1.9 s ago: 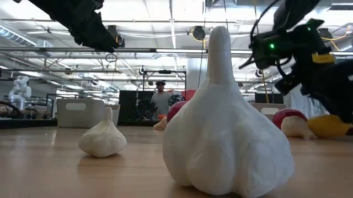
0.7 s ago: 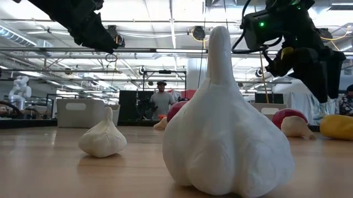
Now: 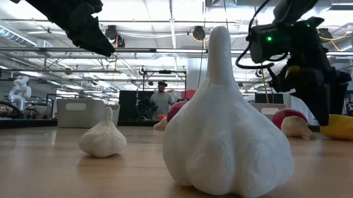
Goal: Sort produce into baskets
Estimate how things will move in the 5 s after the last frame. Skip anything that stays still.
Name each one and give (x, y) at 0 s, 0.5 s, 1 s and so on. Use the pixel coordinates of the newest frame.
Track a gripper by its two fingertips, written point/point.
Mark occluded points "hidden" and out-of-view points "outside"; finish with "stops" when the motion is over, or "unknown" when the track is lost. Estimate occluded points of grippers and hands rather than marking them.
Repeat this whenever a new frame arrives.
yellow squash: (342, 127) (344, 128) (335, 114) (281, 84) (166, 33) (120, 69) hidden hidden hidden hidden hidden
robot's left gripper: (112, 55)/(115, 51) (112, 55)/(115, 51) (112, 55)/(115, 51) (112, 55)/(115, 51) (106, 54)/(113, 55) (82, 63)/(93, 69) (80, 64)/(91, 70) (80, 64)/(92, 70) (81, 64)/(92, 70) (86, 69)/(96, 73) (127, 76)/(133, 72)
robot's right gripper: (328, 124)/(339, 120) (332, 140)/(343, 135) (333, 136)/(340, 133) (262, 89)/(269, 99) (157, 26)/(162, 36) (113, 63)/(121, 69) (96, 81)/(104, 86) (98, 87)/(109, 93) (115, 84)/(126, 90) (167, 76)/(175, 79) (204, 52)/(206, 56)

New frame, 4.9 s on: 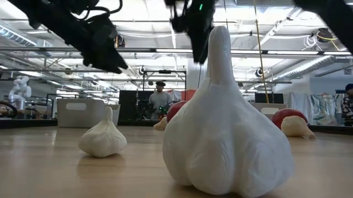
robot's left gripper: (123, 73)/(129, 68) (152, 85)/(161, 83) (174, 97)/(184, 95) (183, 115)/(192, 113) (175, 120)/(183, 119) (178, 119)/(185, 119) (180, 122)/(185, 122) (183, 123)/(187, 125) (184, 122)/(185, 126) (185, 120)/(184, 126) (195, 118)/(193, 123)
robot's right gripper: (199, 62)/(203, 64) (223, 49)/(224, 56) (228, 67)/(227, 74) (231, 78)/(229, 81) (223, 67)/(223, 71) (218, 64)/(219, 66) (217, 65)/(218, 67) stops

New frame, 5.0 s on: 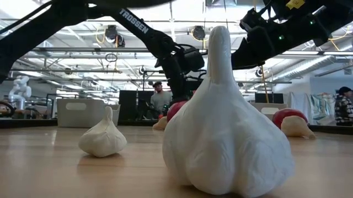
yellow lemon: hidden hidden hidden hidden hidden hidden hidden hidden hidden (174, 78) (130, 63)
robot's left gripper: (195, 118)/(193, 123) (188, 116)/(188, 120) (201, 105)/(210, 104) (204, 107)/(212, 108) (177, 95)/(182, 99) (141, 64)/(147, 64) (132, 62)/(137, 60) (128, 66)/(133, 65) (126, 65)/(131, 63) (114, 59)/(118, 56) (92, 46)/(102, 47)
robot's right gripper: (218, 67)/(219, 69) (218, 67)/(219, 69) (218, 67)/(219, 69) (219, 68)/(220, 70) (223, 72)/(224, 73) (222, 76)/(224, 73) (210, 97)/(205, 94) (204, 120)/(198, 117) (207, 126)/(202, 125) (186, 94)/(186, 92) (119, 55)/(124, 60)

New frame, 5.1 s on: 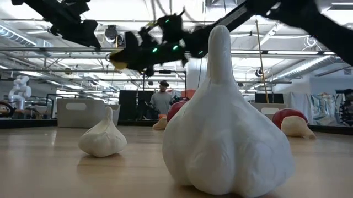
yellow lemon: (119, 60) (108, 71) (107, 82) (96, 101) stops
robot's left gripper: (91, 46)/(101, 47) (90, 47)/(101, 48) (93, 46)/(103, 46) (93, 47)/(103, 47) (93, 52)/(103, 50) (131, 70)/(135, 67) (176, 79)/(175, 75) (203, 86)/(208, 84) (206, 88)/(212, 90) (195, 99)/(206, 98) (195, 113)/(207, 113)
robot's right gripper: (112, 57)/(117, 63) (102, 69)/(109, 74) (99, 75)/(107, 82) (100, 76)/(108, 84) (138, 65)/(142, 73) (187, 50)/(183, 57) (212, 51)/(210, 56) (236, 23)/(234, 27) (237, 13)/(235, 18) (238, 19)/(236, 24) (236, 18)/(233, 25)

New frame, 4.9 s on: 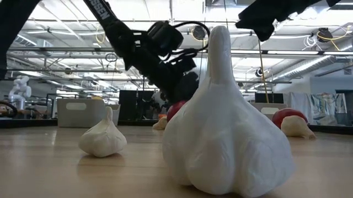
red tomato: (186, 119) (185, 118) (176, 117) (154, 117) (155, 117) (157, 117) (160, 118) (156, 117) (158, 118) (162, 118) (164, 118)
robot's left gripper: (196, 110)/(208, 110) (193, 115)/(205, 117) (191, 118)/(202, 120) (191, 119)/(201, 120) (175, 88)/(179, 79) (64, 47)/(51, 13) outside outside outside (28, 50)/outside (153, 71)/(136, 65)
robot's right gripper: (238, 19)/(236, 26) (233, 14)/(231, 21) (233, 14)/(231, 21) (233, 14)/(231, 21) (233, 15)/(231, 21) (235, 13)/(232, 20) stops

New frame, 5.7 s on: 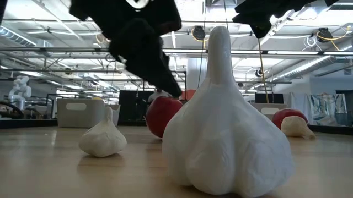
red tomato: (167, 117) (150, 117) (147, 117) (149, 117) (147, 118) (148, 118) (150, 117) (155, 118) hidden hidden hidden
robot's left gripper: (183, 94)/(181, 95) (179, 127)/(175, 137) (185, 95)/(182, 95) (165, 96)/(154, 90) (161, 100)/(151, 99) (160, 110)/(150, 110) (163, 126)/(155, 131) (163, 129)/(155, 135) (166, 128)/(160, 132) (108, 76)/(88, 54) (2, 36)/outside
robot's right gripper: (235, 12)/(233, 20) (236, 12)/(233, 20) (236, 12)/(233, 20) (236, 12)/(233, 20) (233, 17)/(230, 25) (238, 26)/(235, 33) (234, 31)/(231, 38) stops

